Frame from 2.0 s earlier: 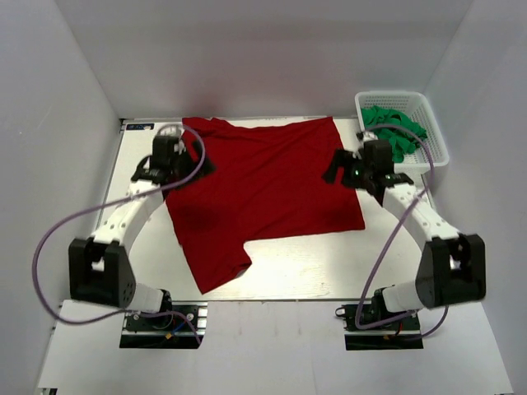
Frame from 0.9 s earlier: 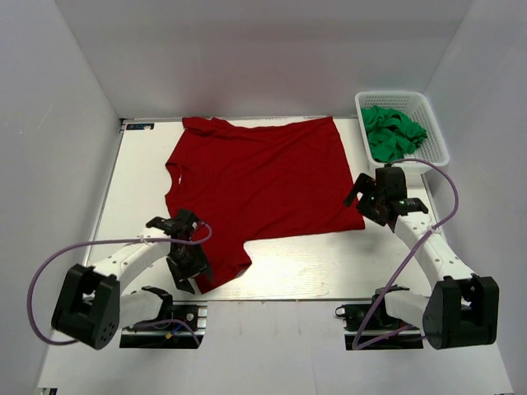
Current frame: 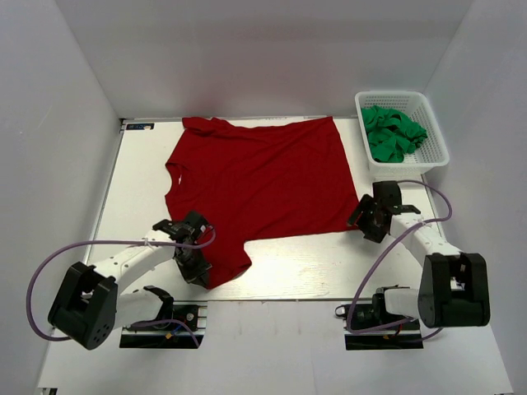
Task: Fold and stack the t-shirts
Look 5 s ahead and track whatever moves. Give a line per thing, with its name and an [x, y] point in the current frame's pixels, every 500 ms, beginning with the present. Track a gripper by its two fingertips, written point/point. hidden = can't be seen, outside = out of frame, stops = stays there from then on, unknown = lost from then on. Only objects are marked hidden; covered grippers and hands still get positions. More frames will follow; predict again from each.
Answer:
red t-shirt: [254, 190] [254, 190] [255, 197] [259, 199] [262, 188] [262, 182] [262, 179] [262, 179] [262, 179] [262, 179] [260, 190]
robot's left gripper: [207, 285]/[207, 285] [206, 283]/[206, 283] [206, 295]/[206, 295] [221, 255]/[221, 255] [210, 206]/[210, 206] [199, 177]/[199, 177] [205, 166]/[205, 166] [200, 146]/[222, 141] [196, 166]/[219, 162] [193, 219]/[215, 209] [190, 240]/[209, 224]
robot's right gripper: [349, 224]/[365, 235] [354, 228]/[355, 229] [358, 244]/[358, 244] [355, 240]/[355, 240] [355, 203]/[355, 203] [353, 191]/[353, 191] [352, 191]/[352, 191] [351, 179]/[359, 182] [326, 181]/[348, 187] [322, 204]/[342, 211] [322, 221]/[342, 227]

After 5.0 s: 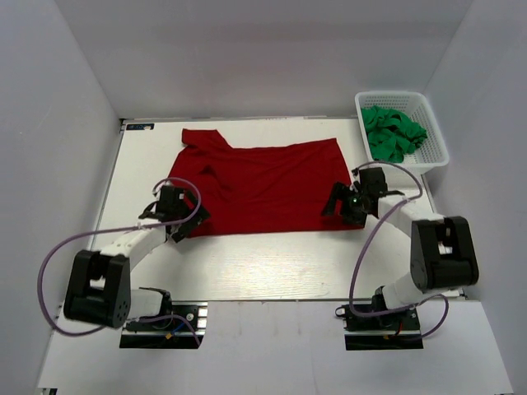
red t-shirt: [260, 188] [257, 214] stops
robot's left gripper: [190, 233]/[210, 218] [182, 210]/[204, 193] [165, 166]/[186, 154] [170, 165]/[182, 159] [170, 161]/[180, 157] [185, 146]/[185, 146] [188, 146]/[188, 146] [189, 147]/[189, 147] [189, 147]/[189, 147] [186, 135]/[186, 135] [183, 151]/[183, 151]
robot's right gripper: [322, 214]/[342, 221] [318, 214]/[340, 216] [317, 162]/[340, 166] [298, 170]/[318, 170] [297, 171]/[317, 171] [299, 171]/[318, 171] [308, 159]/[330, 161] [317, 158]/[337, 161] [330, 160]/[330, 160] [332, 156]/[332, 156] [336, 161]/[336, 161]

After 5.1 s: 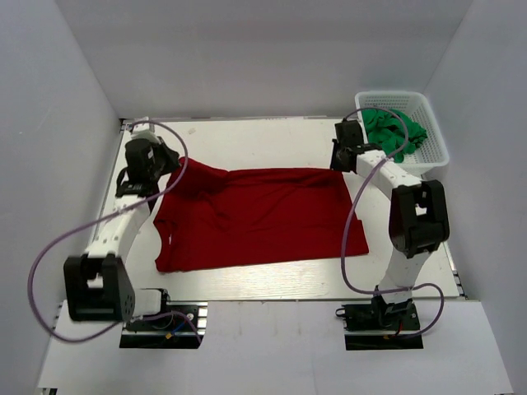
red t-shirt: [257, 217] [259, 226] [260, 229] [260, 230] [260, 230] [260, 230] [260, 230] [260, 230] [260, 230] [264, 225] [268, 219]
robot's left gripper: [177, 153]/[177, 153] [168, 192]/[168, 192] [167, 229]/[167, 229] [165, 260]/[180, 238] [189, 221]/[205, 209] [211, 213]/[211, 213] [222, 232]/[222, 232] [222, 251]/[243, 242] [217, 224]/[239, 214] [209, 237]/[231, 225] [221, 212]/[244, 206]
robot's right gripper: [338, 167]/[338, 167] [345, 178]/[345, 178] [346, 211]/[346, 211] [343, 213]/[368, 220] [316, 203]/[339, 206] [316, 203]/[338, 206] [318, 204]/[341, 207] [320, 207]/[343, 210] [319, 209]/[342, 212] [313, 209]/[335, 212] [311, 219]/[332, 222]

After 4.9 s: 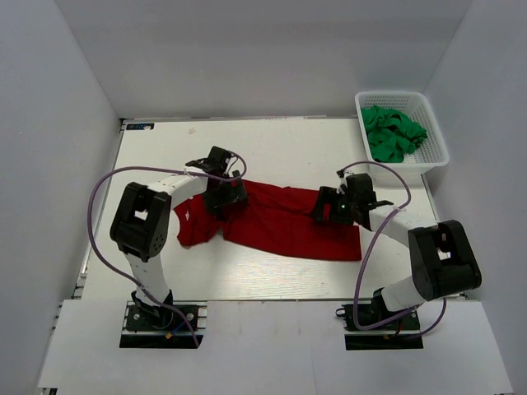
red t-shirt: [269, 219] [266, 221] [264, 219] [259, 205] [256, 194] [256, 194] [256, 194] [256, 194] [256, 194] [259, 180] [260, 168]
robot's left gripper: [223, 213]/[245, 205] [208, 200]/[233, 193] [190, 221]/[206, 210] [211, 155]/[228, 145] [249, 127]/[263, 119] [215, 118]/[236, 108] [198, 247]/[218, 236] [211, 263]/[224, 256] [222, 266]/[222, 266] [233, 231]/[233, 231] [239, 179]/[239, 179]
robot's right gripper: [310, 216]/[330, 219] [317, 218]/[339, 221] [319, 216]/[341, 220] [293, 243]/[311, 238] [274, 269]/[284, 256] [280, 246]/[303, 243] [279, 256]/[300, 256] [277, 263]/[294, 264] [285, 267]/[285, 267] [279, 235]/[279, 235] [285, 184]/[285, 184]

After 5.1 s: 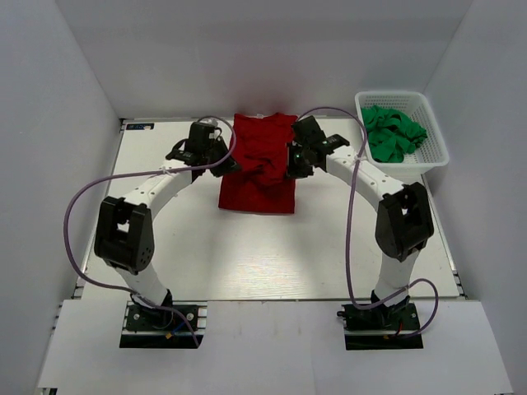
red t-shirt: [260, 165] [260, 163] [260, 163] [260, 163] [260, 163] [261, 165] [265, 179] [267, 182] [266, 178] [267, 172] [267, 165]
robot's left gripper: [240, 168]/[240, 168] [241, 163]/[241, 163] [228, 157]/[246, 147] [215, 183]/[235, 174] [217, 202]/[231, 196] [225, 203]/[225, 203] [228, 215]/[228, 215] [227, 193]/[227, 193] [228, 154]/[228, 154] [237, 137]/[237, 137] [220, 141]/[239, 133]
robot's right gripper: [286, 177]/[286, 177] [287, 169]/[287, 169] [278, 159]/[298, 162] [286, 187]/[306, 190] [280, 206]/[298, 210] [287, 210]/[287, 210] [301, 218]/[301, 218] [300, 197]/[300, 197] [301, 166]/[301, 166] [301, 142]/[301, 142] [298, 137]/[311, 142]

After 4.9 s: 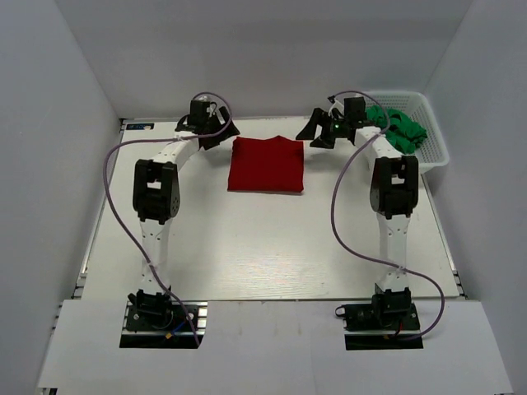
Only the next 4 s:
red t-shirt: [267, 165] [267, 165] [266, 165] [233, 161] [169, 150] [159, 148] stops
robot's left gripper: [221, 142]/[239, 133] [224, 163]/[244, 160] [238, 166]/[238, 166] [198, 156]/[198, 156] [142, 133]/[142, 133] [130, 137]/[130, 137] [118, 134]/[142, 130] [216, 152]/[241, 150] [228, 206]/[254, 207]
robot's right gripper: [296, 138]/[309, 144] [313, 151]/[332, 154] [349, 141]/[375, 146] [371, 144]/[400, 152] [369, 148]/[398, 155] [369, 145]/[397, 153] [364, 146]/[392, 153] [344, 171]/[369, 176] [330, 200]/[350, 205]

